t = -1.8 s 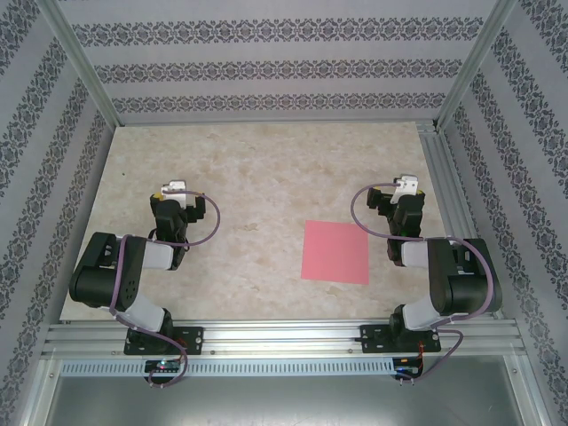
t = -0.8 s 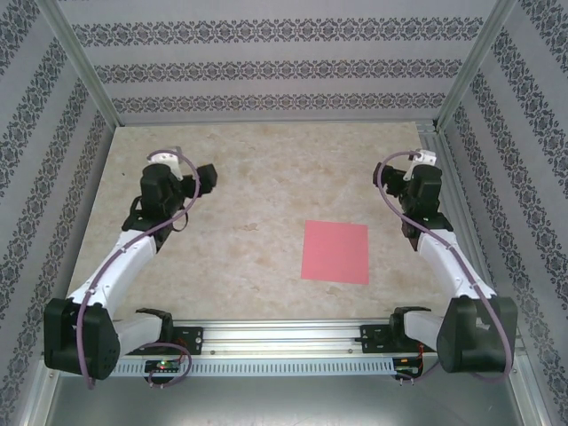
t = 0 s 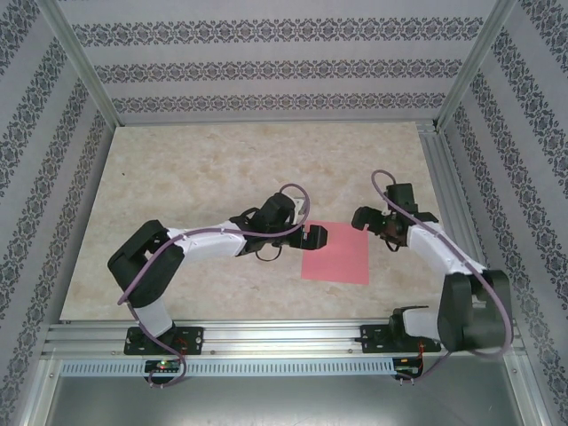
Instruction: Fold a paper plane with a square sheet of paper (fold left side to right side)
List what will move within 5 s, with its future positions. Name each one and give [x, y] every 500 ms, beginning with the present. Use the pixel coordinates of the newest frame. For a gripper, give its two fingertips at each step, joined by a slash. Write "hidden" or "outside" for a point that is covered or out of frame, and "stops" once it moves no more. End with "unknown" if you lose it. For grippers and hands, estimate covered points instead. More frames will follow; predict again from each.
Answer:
pink paper sheet: [335, 252] [335, 252] [334, 252] [331, 252] [326, 248] [332, 231] [332, 205] [315, 199] [308, 201] [303, 213] [290, 243]
robot's left gripper: [300, 235]/[324, 238] [301, 243]/[325, 243] [304, 251]/[328, 251] [304, 251]/[327, 251] [300, 250]/[324, 250] [266, 215]/[288, 213] [272, 193]/[286, 201] [292, 193]/[294, 208] [293, 204]/[293, 204] [294, 218]/[294, 218] [273, 244]/[273, 244]
robot's right gripper: [357, 221]/[385, 232] [344, 229]/[372, 238] [339, 230]/[367, 238] [328, 235]/[354, 242] [327, 235]/[338, 238] [328, 220]/[332, 223] [330, 188]/[332, 187] [320, 186]/[320, 182] [321, 179]/[322, 176] [336, 180]/[351, 182] [337, 204]/[355, 211]

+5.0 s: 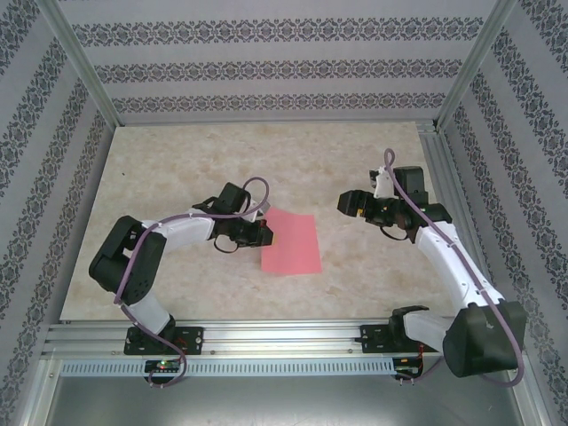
pink paper sheet: [290, 242] [287, 252] [290, 250] [296, 250] [297, 249] [299, 248] stops
robot's left gripper: [273, 243]/[274, 243] [263, 252]/[272, 251] [268, 247]/[280, 244] [278, 244]/[291, 241] [287, 245]/[301, 243] [290, 245]/[303, 243] [293, 243]/[306, 241] [271, 241]/[289, 240] [276, 246]/[291, 245] [285, 249]/[296, 248] [284, 250]/[294, 250]
robot's right gripper: [337, 204]/[355, 210] [315, 219]/[326, 223] [305, 235]/[311, 239] [304, 236]/[310, 239] [313, 219]/[321, 225] [300, 221]/[308, 228] [299, 229]/[301, 231] [309, 230]/[309, 231] [310, 233]/[311, 234] [310, 234]/[312, 235] [322, 223]/[329, 228]

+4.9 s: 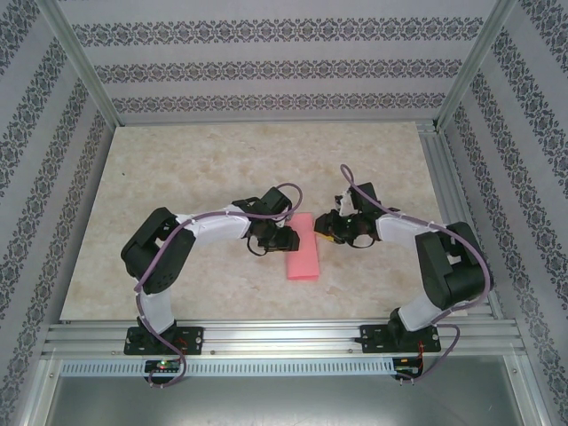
robot's right gripper: [313, 230]/[319, 234] [326, 225]/[334, 230] [326, 227]/[334, 232] [326, 228]/[334, 233] [325, 228]/[334, 233] [325, 228]/[333, 234] [325, 229]/[333, 235] [321, 232]/[329, 237] [313, 239]/[316, 241] [310, 245]/[313, 247] [310, 245]/[313, 247]

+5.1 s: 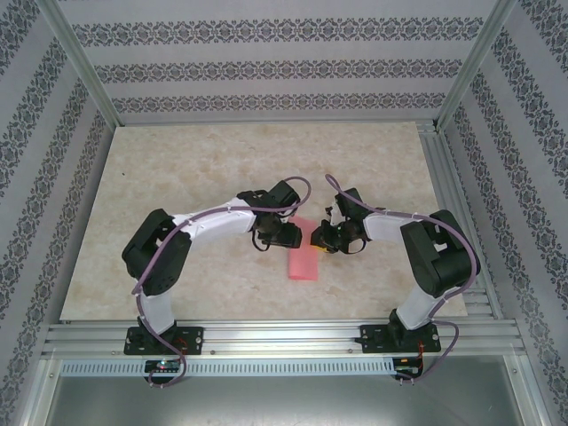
robot's left gripper: [279, 243]/[295, 245] [297, 244]/[303, 244] [297, 249]/[301, 249] [287, 253]/[290, 253] [286, 254]/[289, 254] [286, 254]/[289, 254] [286, 254]/[289, 254] [290, 255]/[295, 255] [295, 259]/[299, 259] [291, 268]/[294, 268] [286, 282]/[289, 282]
robot's right gripper: [310, 245]/[313, 247] [310, 246]/[313, 247] [310, 246]/[313, 247] [310, 246]/[314, 247] [313, 236]/[317, 238] [296, 226]/[299, 228] [297, 231]/[300, 233] stops

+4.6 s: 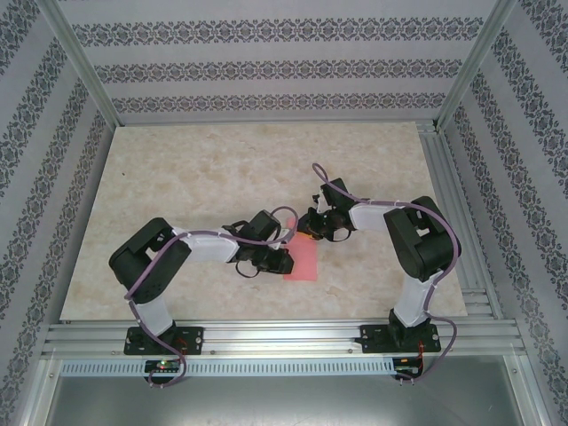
robot's left gripper: [289, 271]/[292, 271] [285, 285]/[287, 286] [301, 256]/[303, 257] [296, 267]/[298, 267] [296, 268]/[298, 268] [296, 268]/[298, 268] [298, 263]/[300, 263] [306, 250]/[308, 251] [295, 250]/[298, 250] [293, 242]/[296, 241] [289, 210]/[292, 209]
robot's right gripper: [297, 232]/[300, 233] [298, 232]/[300, 233] [298, 232]/[300, 233] [297, 231]/[301, 233] [313, 214]/[317, 217] [310, 270]/[313, 272] stops

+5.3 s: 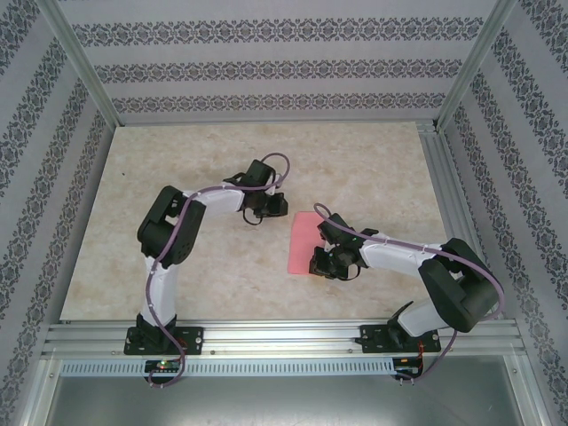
robot's left gripper: [283, 212]/[285, 212] [299, 231]/[302, 231] [302, 227]/[304, 227] [300, 225]/[302, 225] [296, 214]/[298, 214] [278, 194]/[282, 193] [263, 208]/[275, 207] [274, 245]/[288, 248] [292, 256]/[306, 268] [295, 260]/[304, 276] [295, 261]/[303, 279]
robot's right gripper: [313, 273]/[316, 274] [313, 273]/[316, 274] [313, 273]/[316, 274] [313, 273]/[316, 274] [313, 271]/[316, 272] [310, 270]/[316, 271] [318, 236]/[331, 241] [314, 243]/[326, 249] [322, 236]/[333, 244] [327, 236]/[339, 245] [330, 238]/[341, 247]

